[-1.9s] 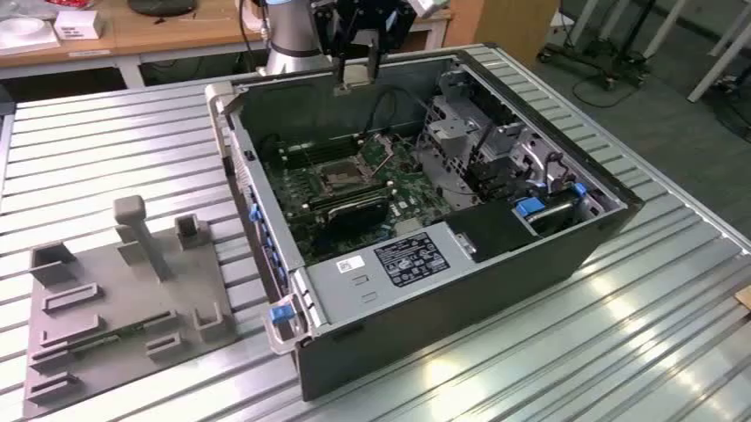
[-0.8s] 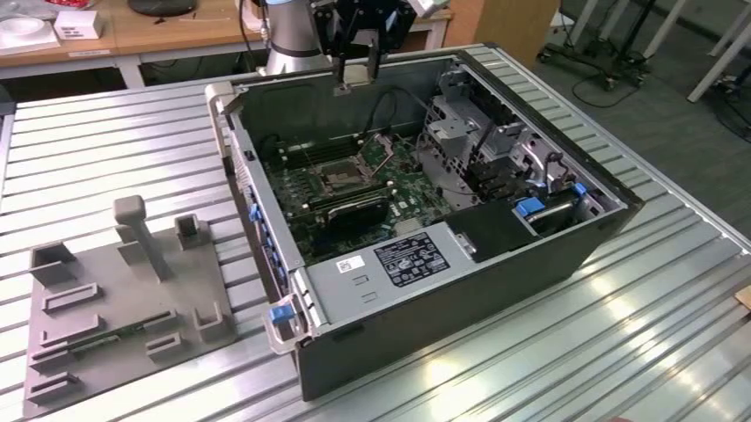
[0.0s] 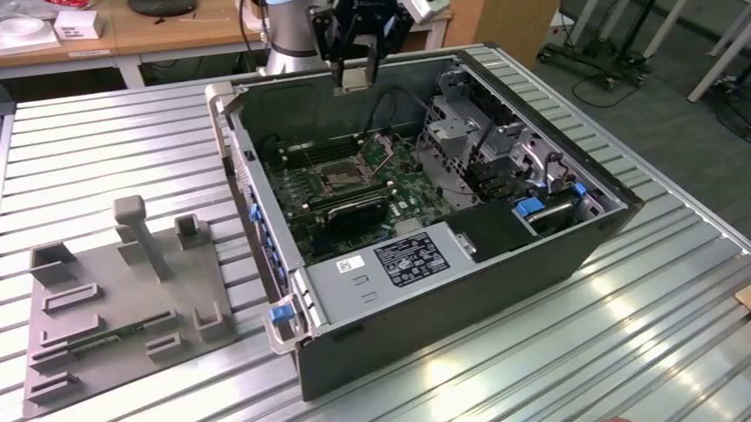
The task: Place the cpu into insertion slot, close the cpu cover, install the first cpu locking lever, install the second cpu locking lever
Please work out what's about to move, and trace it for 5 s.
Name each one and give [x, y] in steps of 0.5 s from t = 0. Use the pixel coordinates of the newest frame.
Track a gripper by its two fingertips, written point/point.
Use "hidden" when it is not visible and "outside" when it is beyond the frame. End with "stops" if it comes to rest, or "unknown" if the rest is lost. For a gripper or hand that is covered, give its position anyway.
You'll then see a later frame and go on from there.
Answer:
silver cpu chip: [354, 79] [354, 80] [353, 82] [352, 84] [352, 86] [352, 87] [351, 90] [351, 95] [350, 100] [350, 104] [349, 109]
gripper: [368, 88]/[340, 93] [367, 90]/[338, 96] [366, 93]/[338, 99] [366, 94]/[338, 100] [366, 94]/[338, 100] [366, 96]/[338, 101] [365, 99]/[337, 105] [365, 103]/[337, 108] [364, 107]/[337, 113] [364, 111]/[336, 117] [363, 115]/[336, 122]

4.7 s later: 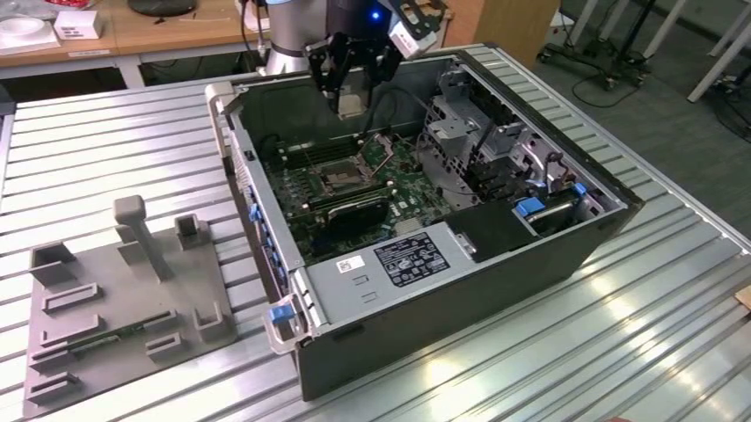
silver cpu chip: [350, 105] [349, 111] [348, 115] [347, 120] [347, 124] [346, 128] [346, 129] [346, 130] [345, 135] [344, 139] [344, 142]
gripper: [364, 113]/[336, 119] [363, 117]/[336, 123] [363, 122]/[336, 128] [361, 125]/[335, 131] [360, 130]/[333, 136] [359, 133]/[333, 140] [359, 134]/[333, 140] [359, 134]/[333, 141] [358, 138]/[332, 145] [357, 142]/[332, 149] [357, 146]/[331, 152]

